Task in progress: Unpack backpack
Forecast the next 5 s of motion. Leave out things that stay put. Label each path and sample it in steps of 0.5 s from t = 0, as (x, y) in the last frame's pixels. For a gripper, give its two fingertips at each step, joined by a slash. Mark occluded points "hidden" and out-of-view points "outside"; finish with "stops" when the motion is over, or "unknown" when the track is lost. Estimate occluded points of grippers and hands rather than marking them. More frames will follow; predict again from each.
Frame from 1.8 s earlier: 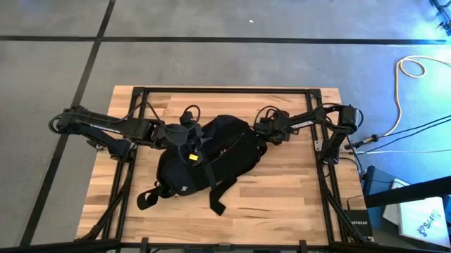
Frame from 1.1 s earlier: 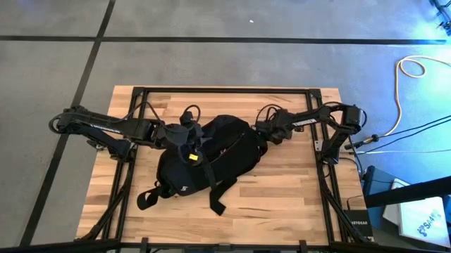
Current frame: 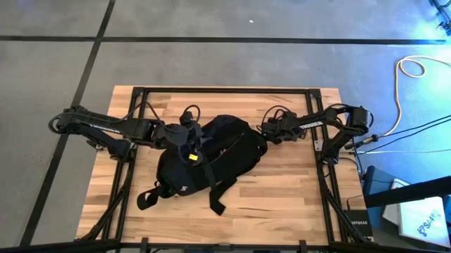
robot's right gripper: (281, 125)/(296, 130) (279, 124)/(295, 128) (278, 123)/(292, 127) (276, 122)/(289, 125) (271, 116)/(283, 118) (279, 119)/(291, 120) (274, 118)/(287, 119) (271, 112)/(286, 112) (265, 118)/(280, 117) (266, 121)/(281, 121) (270, 119)/(287, 121)

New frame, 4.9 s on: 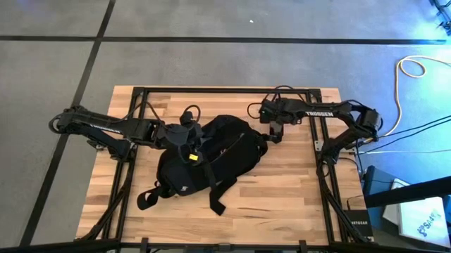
robot's right gripper: (270, 118)/(287, 120) (268, 120)/(284, 122) (269, 122)/(285, 123) (267, 123)/(283, 125) (268, 124)/(281, 125) (268, 124)/(281, 126) stops

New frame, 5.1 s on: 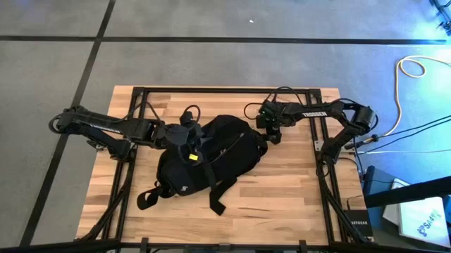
smartphone in pink case: hidden hidden (276, 119) (281, 112) (280, 108) (275, 115) (271, 133) (267, 143) (262, 151) (256, 154) (251, 153)
robot's right gripper: (264, 125)/(277, 125) (264, 126)/(277, 124) (267, 119)/(281, 115) (274, 111)/(288, 106) (272, 104)/(287, 99) (267, 109)/(281, 102) (264, 135)/(277, 125) (265, 158)/(277, 146) (260, 164)/(273, 152) (253, 165)/(266, 153) (246, 164)/(258, 153)

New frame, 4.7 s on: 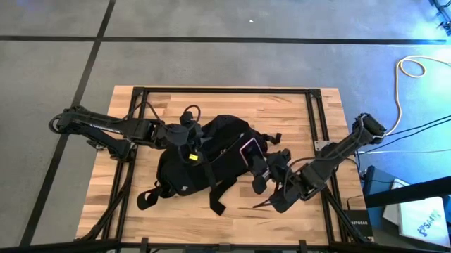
smartphone in pink case: (253, 154) (250, 153) (248, 144) (246, 140) (244, 139) (243, 138) (243, 138) (242, 137) (235, 135) (228, 132) (222, 130)
robot's right gripper: (249, 165)/(261, 154) (244, 163)/(256, 152) (241, 153)/(254, 143) (237, 144)/(251, 135) (236, 145)/(251, 135) (235, 145)/(249, 135) (235, 145)/(249, 135) (235, 146)/(249, 135) (223, 140)/(237, 129) (215, 134)/(228, 124) (214, 138)/(227, 130)

